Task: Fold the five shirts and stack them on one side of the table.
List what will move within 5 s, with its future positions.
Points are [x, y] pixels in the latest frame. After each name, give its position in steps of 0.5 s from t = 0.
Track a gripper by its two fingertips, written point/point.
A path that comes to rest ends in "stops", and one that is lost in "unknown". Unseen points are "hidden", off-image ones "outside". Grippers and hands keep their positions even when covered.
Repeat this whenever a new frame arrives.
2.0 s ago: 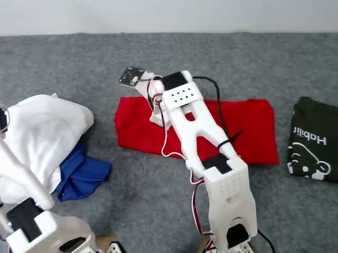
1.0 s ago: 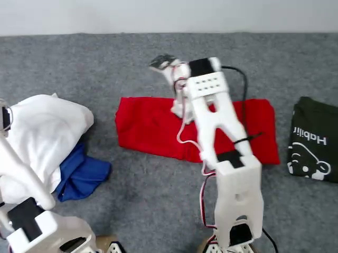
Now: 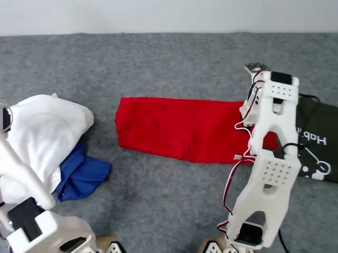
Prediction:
red shirt: [197, 130] [196, 130] [195, 130] [173, 129] [158, 128] [156, 127] [156, 127] [154, 127] [154, 127] stops
right gripper: [253, 131]/[267, 132] [251, 130]/[260, 130] [248, 129]/[253, 129] [196, 118]/[200, 117] [156, 116]/[161, 114] [139, 115]/[143, 111] [130, 114]/[134, 111] [125, 138]/[130, 134] [131, 122]/[136, 118] [118, 147]/[123, 142] [142, 121]/[147, 117]

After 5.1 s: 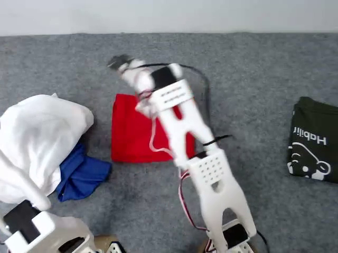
red shirt: [153, 129] [153, 129] [153, 129] [153, 129] [157, 135] [178, 138] [207, 134] [213, 119] stops
right gripper: [148, 112]/[154, 109] [168, 121]/[179, 116] [171, 139]/[190, 132] [171, 143]/[187, 137] [178, 151]/[188, 146] [205, 145]/[211, 139] [242, 126]/[247, 119] [239, 103]/[247, 97] [228, 97]/[243, 97] [212, 102]/[232, 105] [211, 111]/[225, 113]

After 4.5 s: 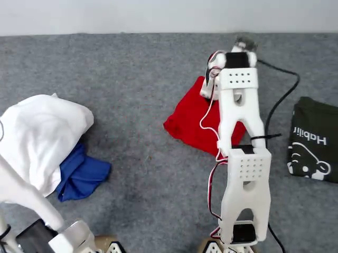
red shirt: [213, 119] [213, 118] [213, 118] [222, 117] [263, 119] [305, 129] [325, 140] [325, 144] stops
left gripper: outside outside outside outside outside outside outside outside outside [5, 150]/[14, 152] [26, 155]/[45, 161]
right gripper: [212, 102]/[232, 105] [211, 111]/[225, 113] [212, 118]/[220, 119] [225, 115]/[231, 116] [265, 109]/[271, 111] [309, 120]/[313, 123] [334, 134]/[337, 137] [332, 145]/[336, 150] [323, 153]/[329, 162] [318, 151]/[325, 159] [281, 169]/[289, 174]

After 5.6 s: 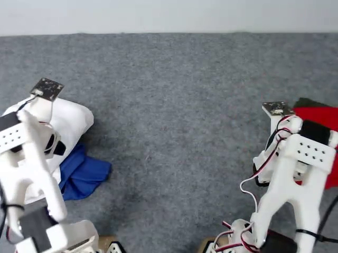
white shirt: [39, 143] [39, 143] [41, 143] [41, 144] [41, 144] [55, 136] [111, 124] [159, 125] [146, 126] [122, 136] [102, 143]
left gripper: [43, 140]/[63, 148] [53, 134]/[57, 137] [68, 111]/[73, 113] [96, 102]/[106, 105] [65, 106]/[79, 109] [87, 103]/[91, 104] [134, 97]/[139, 100] [157, 105]/[161, 108] [111, 101]/[116, 103] [78, 124]/[82, 127] [58, 140]/[64, 145]

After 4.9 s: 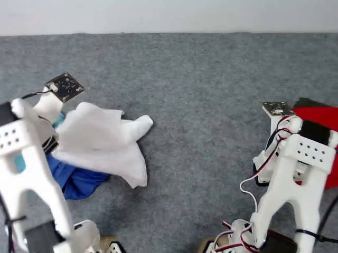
white shirt: [102, 143] [102, 144] [102, 144] [102, 144] [107, 139] [136, 112] [167, 88] [154, 105] [151, 137] [148, 157] [146, 158]
left gripper: [51, 142]/[55, 147] [90, 129]/[100, 138] [128, 116]/[145, 129] [138, 110]/[148, 117] [151, 96]/[155, 99] [177, 49]/[181, 52] [181, 6]/[188, 11] [128, 27]/[136, 33] [119, 110]/[124, 114] [108, 162]/[112, 165] [98, 161]/[103, 165]
right gripper: [262, 181]/[268, 183] [262, 181]/[268, 183] [262, 181]/[268, 183] [260, 185]/[266, 187] [258, 189]/[264, 191] [258, 189]/[264, 191] [255, 188]/[261, 189] [244, 180]/[249, 179] [236, 160]/[242, 158] [214, 137]/[221, 133] [185, 118]/[195, 111]

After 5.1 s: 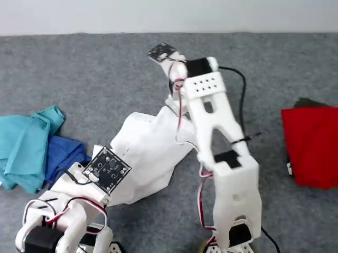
white shirt: [146, 158] [146, 158] [148, 155] [146, 146] [145, 142] stops
left gripper: [97, 161]/[101, 164] [97, 161]/[101, 164] [97, 159]/[102, 163] [84, 147]/[89, 149] [76, 139]/[81, 140] stops
right gripper: [180, 114]/[191, 107] [161, 116]/[175, 108] [167, 118]/[174, 114] [176, 101]/[181, 98] [184, 107]/[192, 102] [188, 129]/[201, 120] [188, 133]/[199, 127] [187, 132]/[197, 127] [188, 131]/[197, 126] [188, 127]/[199, 121] [187, 133]/[198, 128]

